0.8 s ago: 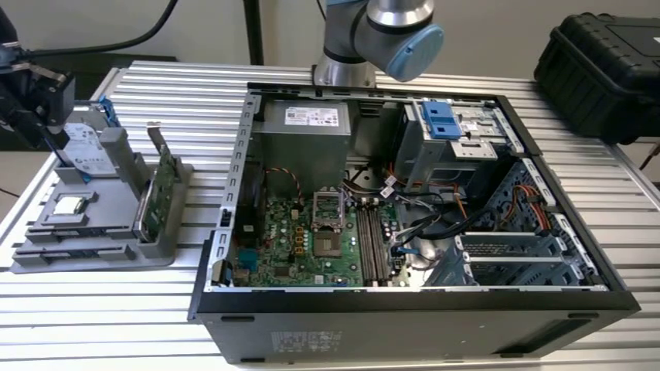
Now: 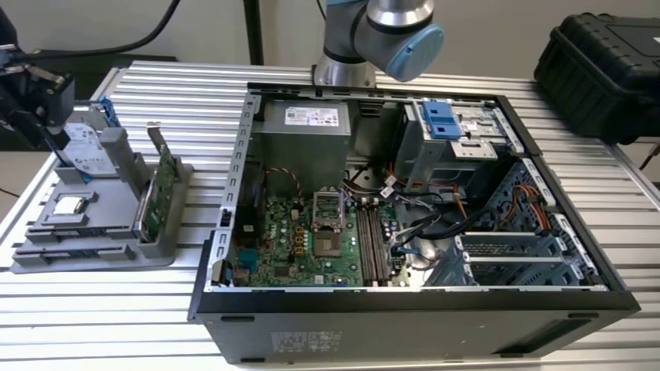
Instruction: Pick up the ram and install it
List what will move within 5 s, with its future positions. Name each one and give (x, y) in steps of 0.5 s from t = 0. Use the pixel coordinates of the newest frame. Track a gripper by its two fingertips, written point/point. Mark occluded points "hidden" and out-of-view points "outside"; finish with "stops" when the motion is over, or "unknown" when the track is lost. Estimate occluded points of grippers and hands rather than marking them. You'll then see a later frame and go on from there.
gripper: (80, 138)/(6, 131) (79, 139)/(7, 130) (79, 140)/(8, 129) (78, 141)/(9, 129) (78, 142)/(10, 129) (76, 144)/(11, 129) (75, 147)/(12, 129) (74, 148)/(13, 129) stops

